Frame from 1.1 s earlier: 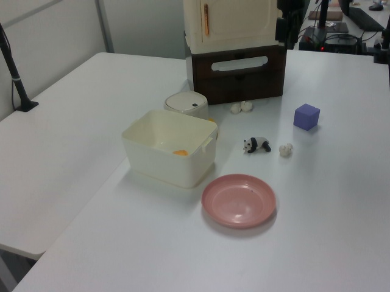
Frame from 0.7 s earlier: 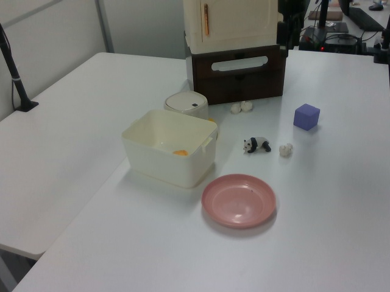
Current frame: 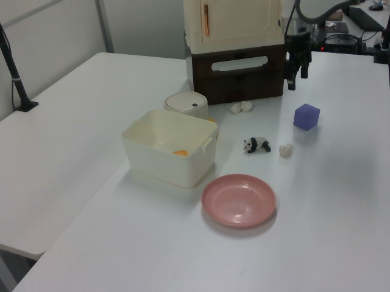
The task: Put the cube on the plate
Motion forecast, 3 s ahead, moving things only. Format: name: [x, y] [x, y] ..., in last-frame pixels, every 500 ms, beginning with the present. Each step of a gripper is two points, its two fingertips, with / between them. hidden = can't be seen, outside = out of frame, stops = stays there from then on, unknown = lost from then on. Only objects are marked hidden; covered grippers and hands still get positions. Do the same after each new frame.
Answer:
purple cube: [307, 117] [307, 117] [309, 116] [304, 104] [270, 123] [250, 167] [244, 192]
gripper: [304, 79]/[293, 90] [310, 98]/[298, 109] [308, 112]/[297, 123] [303, 105]/[296, 112] [267, 120]/[257, 126] [249, 163]/[235, 170] [247, 149]/[226, 163]

